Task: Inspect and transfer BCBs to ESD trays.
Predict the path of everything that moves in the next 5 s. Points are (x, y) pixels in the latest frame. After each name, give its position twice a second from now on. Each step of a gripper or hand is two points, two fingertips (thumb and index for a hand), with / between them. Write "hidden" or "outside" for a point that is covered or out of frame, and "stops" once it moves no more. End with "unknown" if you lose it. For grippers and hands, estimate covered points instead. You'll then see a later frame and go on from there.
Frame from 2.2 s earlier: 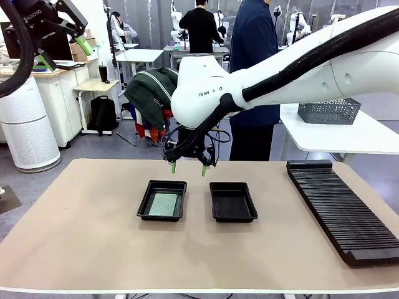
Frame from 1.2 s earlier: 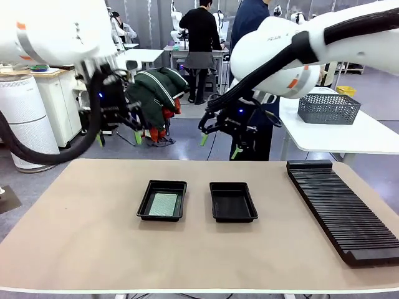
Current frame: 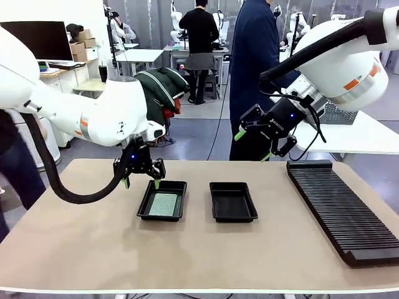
hand on the left: outside outside outside (288, 78)/(292, 83) (267, 93)/(268, 101) (245, 109)/(244, 119) (232, 113)/(234, 120) (219, 117)/(223, 121) (219, 125)/(223, 126) (235, 128)/(236, 132) (255, 115)/(255, 122)
hand on the right: outside outside outside (291, 74)/(294, 78) (284, 81)/(282, 88) outside outside (342, 189)/(350, 193) (330, 141)/(345, 148) (304, 125)/(308, 126) outside
robot's left gripper: (156, 187)/(129, 186) (153, 198)/(127, 197) (155, 201)/(130, 201) (155, 201)/(130, 201) (156, 200)/(132, 199) (154, 201)/(133, 200) (153, 202)/(135, 201) (151, 201)/(140, 201) (148, 201)/(144, 201) stops

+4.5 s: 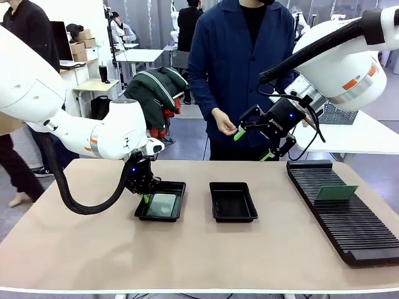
black plastic tray: (160, 201) (160, 201) (160, 201) (160, 200) (155, 191) (125, 186) (92, 186) (82, 193) (78, 198) stops
green circuit board: (161, 205) (161, 205) (161, 205) (161, 204) (157, 195) (127, 190) (94, 191) (84, 198) (80, 202) stops
hand on the left: (235, 128)/(236, 132) (255, 115)/(255, 122) outside outside outside outside outside outside outside outside outside
hand on the right: (304, 125)/(308, 126) outside outside outside outside outside outside outside outside outside (288, 86)/(293, 88)
robot's left gripper: (146, 201)/(145, 201) (146, 201)/(145, 201) (146, 201)/(145, 201) (146, 199)/(146, 199) (141, 192)/(141, 192) (114, 189)/(114, 189) (77, 188)/(76, 188) (65, 195)/(65, 196) (65, 199)/(64, 200) stops

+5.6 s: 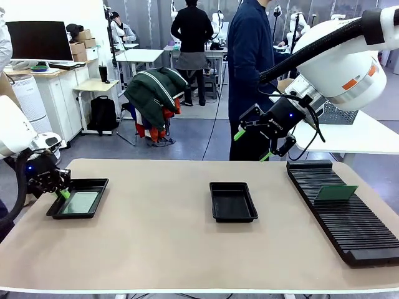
hand on the left: outside outside outside outside outside outside outside outside (312, 68)/(316, 69) (306, 66)/(311, 69) (296, 66)/(301, 73)
hand on the right: (289, 84)/(294, 87) (293, 79)/(297, 81) (296, 73)/(301, 75) outside outside outside outside outside (292, 68)/(297, 71) (294, 65)/(298, 68) (297, 63)/(300, 67)
robot's left gripper: (70, 196)/(59, 199) (70, 189)/(48, 193) (66, 178)/(42, 178) (63, 167)/(38, 166) stops
robot's right gripper: (259, 159)/(236, 139) (259, 159)/(236, 139) (259, 159)/(236, 139) (259, 159)/(236, 139) (259, 159)/(236, 139) (259, 159)/(236, 139) (259, 159)/(236, 139) (260, 159)/(237, 139) (321, 140)/(297, 128) outside/(397, 112) outside

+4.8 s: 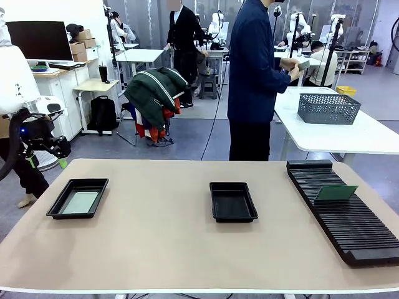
hand on the left: (297, 65)/(302, 70) (293, 68)/(299, 77) (287, 76)/(292, 83) (284, 78)/(288, 85) (286, 82)/(289, 90) (279, 110)/(279, 116) (269, 144)/(266, 148) (268, 146)/(264, 151) (266, 143)/(262, 148) (266, 137)/(262, 141) (264, 133)/(260, 137)
hand on the right: (296, 61)/(299, 65) (299, 68)/(303, 73) (304, 89)/(310, 91) (301, 87)/(307, 88) (298, 83)/(303, 82) outside outside outside outside outside outside
robot's right gripper: outside outside outside outside (395, 113)/outside (366, 145)/(386, 167) (346, 163)/(364, 185) (336, 177)/(353, 196) (334, 180)/(349, 199) stops

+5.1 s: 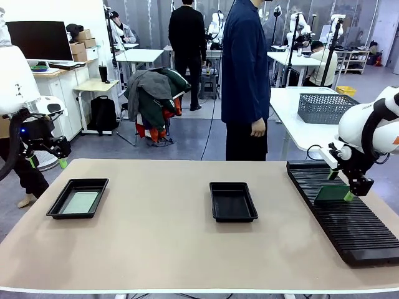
green circuit board: (336, 193) (336, 193) (336, 193) (336, 193) (336, 193) (336, 193) (336, 193) (336, 193) (337, 191) (339, 188) (342, 185)
hand on the left: (264, 132)/(259, 136) (262, 130)/(257, 135) (261, 131)/(257, 135) (261, 134)/(257, 138) (262, 138)/(258, 143) (263, 142)/(259, 147) (265, 143)/(260, 148) stops
robot's right gripper: (331, 180)/(346, 199) (333, 184)/(345, 200) (335, 185)/(345, 198) (335, 187)/(342, 196) (336, 188)/(341, 195) (338, 190)/(340, 193) stops

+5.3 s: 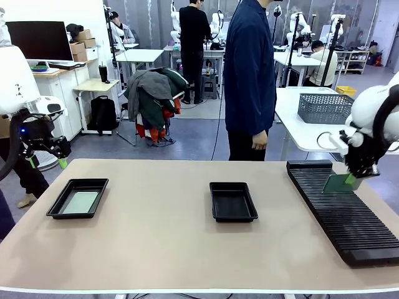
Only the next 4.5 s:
green circuit board: (343, 183) (365, 143) (387, 103) (396, 87) (396, 87) (390, 90) (364, 112) (311, 141) (270, 161) (238, 179)
robot's right gripper: (348, 180)/(349, 181) (387, 126)/(388, 126) outside outside outside outside (367, 115)/(368, 115) (315, 143)/(315, 143) (268, 164)/(267, 164) (239, 180)/(239, 180)

